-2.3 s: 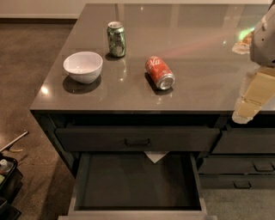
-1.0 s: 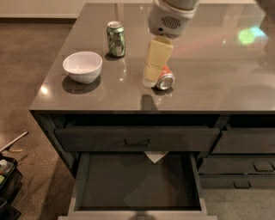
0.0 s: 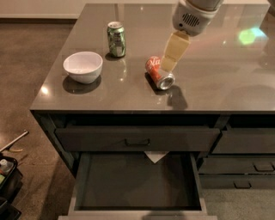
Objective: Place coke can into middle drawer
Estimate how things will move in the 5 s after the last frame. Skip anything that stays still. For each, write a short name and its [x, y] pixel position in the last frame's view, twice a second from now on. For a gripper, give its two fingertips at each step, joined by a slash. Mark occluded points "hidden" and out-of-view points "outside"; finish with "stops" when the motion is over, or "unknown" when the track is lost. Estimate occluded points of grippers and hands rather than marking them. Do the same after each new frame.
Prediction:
red coke can: [160, 73] [160, 73] [160, 73] [160, 73] [160, 74] [161, 76] [161, 77] [161, 75] [168, 80] [179, 88] [189, 107]
robot gripper: [163, 73]/[176, 27] [157, 72]/[172, 31] [152, 74]/[168, 37] [147, 79]/[164, 45] [142, 84]/[159, 52] [144, 82]/[157, 62] [145, 81]/[155, 67] [145, 78]/[155, 65] [151, 82]/[159, 68] [160, 88]/[167, 74] [169, 105]/[174, 92]

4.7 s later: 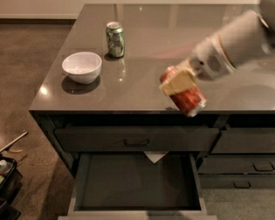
red coke can: [183, 91] [192, 116] [200, 140] [199, 144] [189, 156] [175, 173] [165, 180] [164, 180] [162, 183] [159, 186] [157, 186]
robot gripper: [163, 90]/[169, 76] [172, 112]/[177, 101] [181, 133]/[185, 125] [181, 136]/[185, 128] [173, 147]/[177, 142] [162, 161]/[165, 161] [154, 170]/[156, 171] [154, 170]/[156, 171] [152, 171]/[155, 173] [151, 173]/[153, 175] [150, 174]/[152, 176]

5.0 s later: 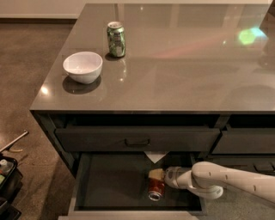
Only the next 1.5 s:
red coke can: [157, 186] [157, 186] [156, 186] [142, 187]
robot gripper: [150, 174]/[152, 176] [149, 174]/[151, 176] [148, 174]/[150, 176] [143, 171]/[147, 174]

